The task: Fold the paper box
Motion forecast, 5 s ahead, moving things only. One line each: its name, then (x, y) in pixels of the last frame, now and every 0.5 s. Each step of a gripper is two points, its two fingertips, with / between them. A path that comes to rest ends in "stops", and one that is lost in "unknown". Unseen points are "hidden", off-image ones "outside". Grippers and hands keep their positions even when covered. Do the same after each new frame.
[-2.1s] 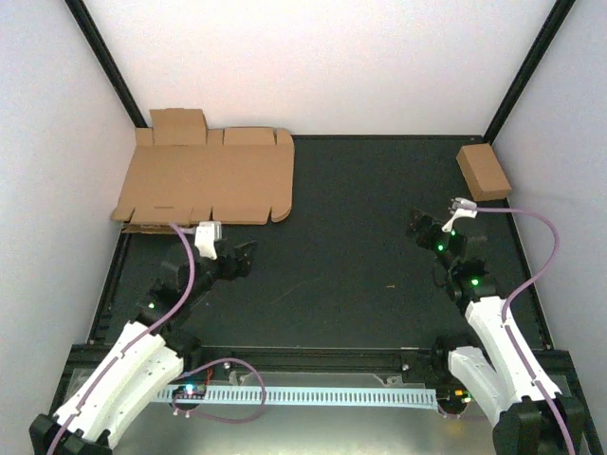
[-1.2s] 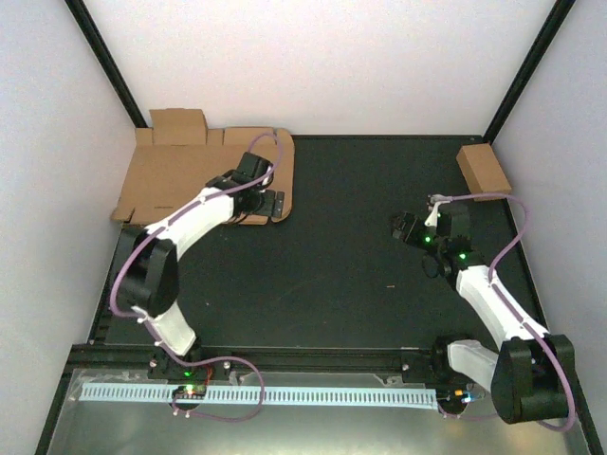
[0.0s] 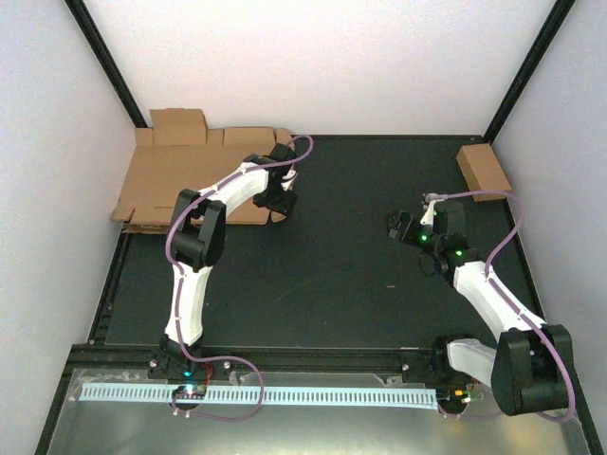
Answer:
robot's left gripper: (269, 205)/(288, 213) (269, 204)/(283, 210) (270, 204)/(288, 211) (269, 205)/(289, 212) (270, 205)/(287, 212) (274, 205)/(286, 209) (273, 200)/(281, 203) (274, 201)/(281, 204) (280, 205)/(280, 205) (282, 201)/(283, 201) (289, 208)/(289, 208)
robot's right gripper: (386, 217)/(413, 226) (386, 217)/(413, 226) (386, 216)/(413, 226) (386, 216)/(414, 225) (386, 216)/(414, 225) (386, 216)/(414, 225) (386, 216)/(414, 225) (386, 216)/(413, 225) (385, 212)/(413, 221) (385, 213)/(413, 221) (367, 214)/(390, 223)

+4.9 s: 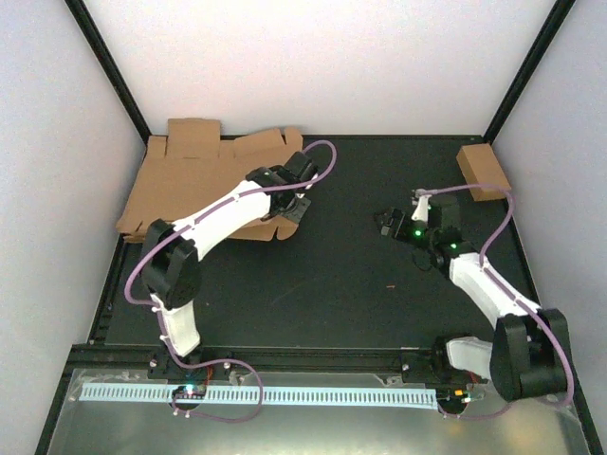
flat brown cardboard box blank: (215, 182) (219, 186) (220, 186) (222, 189) (225, 192) (230, 195) (239, 185) (265, 164) (333, 131) (383, 139) (426, 151)
stack of flat cardboard blanks: (214, 188) (217, 191) (218, 191) (219, 193) (221, 197) stops
robot's left gripper: (290, 207)/(291, 207) (289, 221)/(290, 221) (293, 222)/(294, 222) (295, 220)/(295, 221) (305, 223)/(306, 223) (314, 228)/(318, 231) (282, 212)/(304, 225) (246, 225)/(272, 232) (255, 241)/(279, 248) (277, 239)/(297, 249) (286, 234)/(304, 246)
robot's right gripper: (374, 215)/(399, 223) (335, 190)/(348, 199) (330, 196)/(345, 202) (335, 184)/(347, 189) (320, 176)/(330, 180) (317, 180)/(319, 182) (324, 177)/(324, 177) (346, 147)/(346, 147) (409, 138)/(409, 138) (438, 177)/(438, 177) (469, 197)/(469, 197)

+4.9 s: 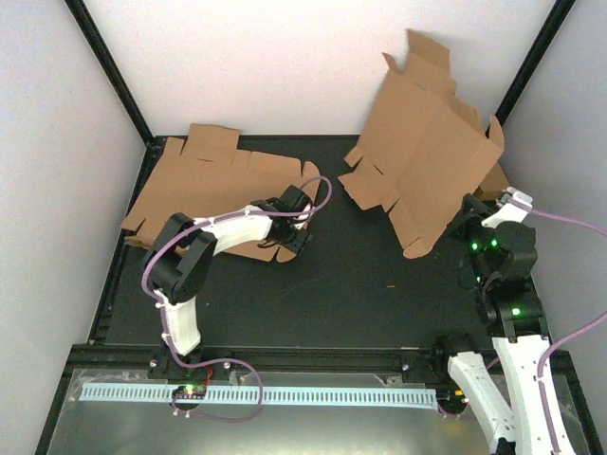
flat brown cardboard box blank: (424, 151) (435, 153) (439, 153) (436, 153) (435, 153) (426, 153) (424, 154) (403, 158) (382, 164) (350, 166) (310, 167)
stack of flat cardboard blanks: (224, 200) (214, 191) (210, 187) stops
robot's left gripper: (286, 235)/(305, 246) (279, 224)/(297, 231) (273, 208)/(297, 215) (280, 206)/(309, 204) (292, 204)/(316, 194) (296, 199)/(318, 188) (298, 192)/(320, 180) (316, 189)/(336, 178) (305, 195)/(327, 185) (271, 200)/(296, 192) (231, 190)/(261, 182)
robot's right gripper: (468, 196)/(468, 196) (472, 198)/(472, 198) (455, 193)/(455, 193) (448, 192)/(448, 192) (446, 194)/(446, 194) (443, 194)/(443, 194) (442, 194)/(442, 194) (441, 194)/(441, 194) (421, 174)/(421, 174) (381, 169)/(381, 169) (363, 162)/(363, 162)

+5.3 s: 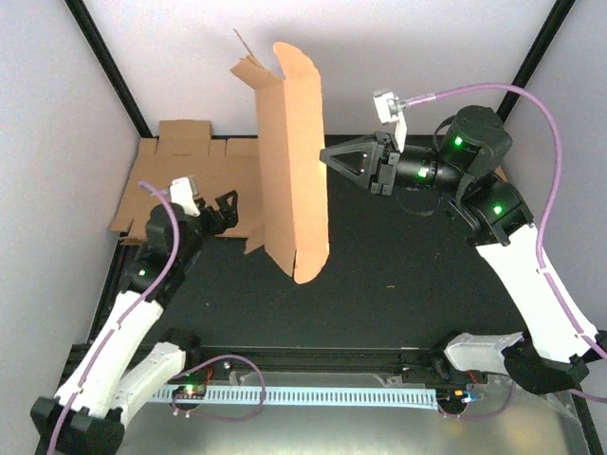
flat brown cardboard box blank: (284, 167) (271, 199) (279, 257) (279, 258) (279, 258) (279, 258) (275, 257) (276, 256) (277, 256) (299, 236) (317, 219)
robot's left gripper: (202, 200)/(235, 193) (183, 219)/(219, 211) (192, 234)/(227, 226) (190, 250)/(222, 237) (225, 259)/(251, 250) (235, 267)/(259, 258) (238, 269)/(262, 260) (241, 267)/(265, 259) (242, 267)/(265, 259) (232, 232)/(260, 225) (218, 231)/(248, 226)
robot's right gripper: (324, 153)/(324, 153) (369, 191)/(373, 192) (377, 223)/(400, 231) (369, 261)/(393, 268) (365, 260)/(384, 266) (366, 265)/(383, 271) (361, 267)/(371, 272) (359, 260)/(366, 264) (360, 268)/(364, 270) (385, 240)/(385, 240) (410, 230)/(411, 230)

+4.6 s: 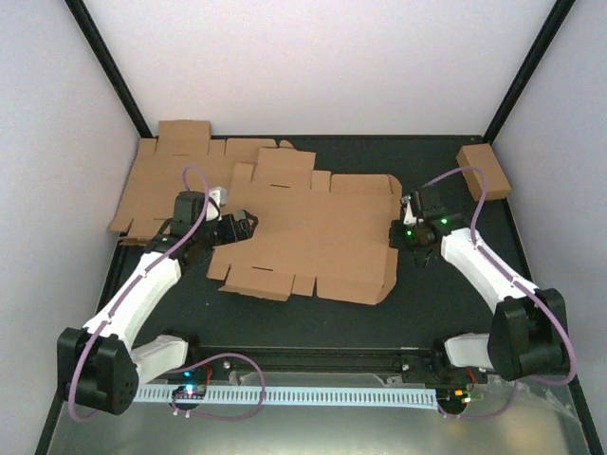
flat brown cardboard box blank: (304, 230) (321, 215) (322, 218) (315, 225) (319, 225) (316, 229) (314, 238) (316, 246) (319, 249) (313, 259) (307, 268)
robot's left gripper: (229, 228)/(257, 221) (217, 232)/(247, 227) (219, 236)/(249, 229) (227, 220)/(253, 213) (237, 213)/(243, 211) (243, 222)/(248, 221) (243, 233)/(244, 232) (249, 218)/(250, 218) (264, 211)/(264, 211) (265, 204)/(266, 205) (267, 209)/(268, 211)
robot's right gripper: (394, 238)/(395, 238) (412, 226)/(413, 227) (412, 229)/(412, 229) (406, 232)/(406, 232) (407, 230)/(408, 230) (404, 226)/(405, 226) (400, 228)/(402, 228) (387, 237)/(409, 239) (383, 224)/(407, 227) (359, 231)/(365, 234) (356, 237)/(360, 239)

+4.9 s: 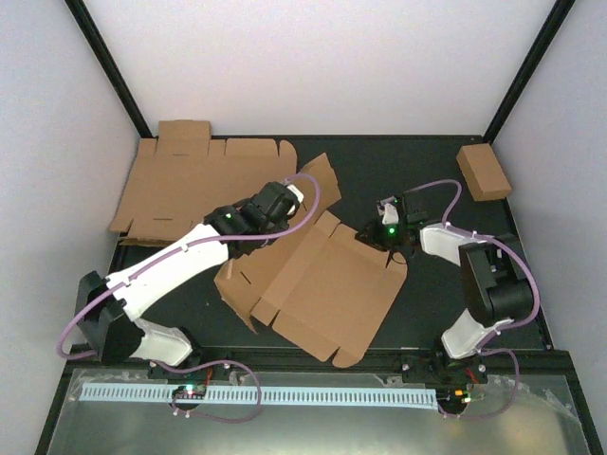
flat brown cardboard box blank: (307, 268) (307, 270) (308, 273) (309, 278) (307, 280) (307, 282) (309, 282) (313, 282) (315, 282) stops
robot's left gripper: (267, 209)/(269, 211) (271, 212)/(271, 212) (278, 216)/(279, 217) (280, 218)/(281, 218) (280, 218)/(281, 218) (280, 220)/(281, 221) (283, 222)/(283, 222) (290, 227)/(290, 227) (292, 228)/(292, 228) stops
robot's right gripper: (356, 237)/(360, 239) (356, 240)/(361, 242) (350, 230)/(354, 233) (348, 221)/(348, 221) (343, 219)/(343, 219) (338, 224)/(338, 224) (329, 228)/(329, 228) (331, 242)/(331, 242) (338, 231)/(339, 232) (344, 224)/(350, 226) (362, 179)/(369, 181)

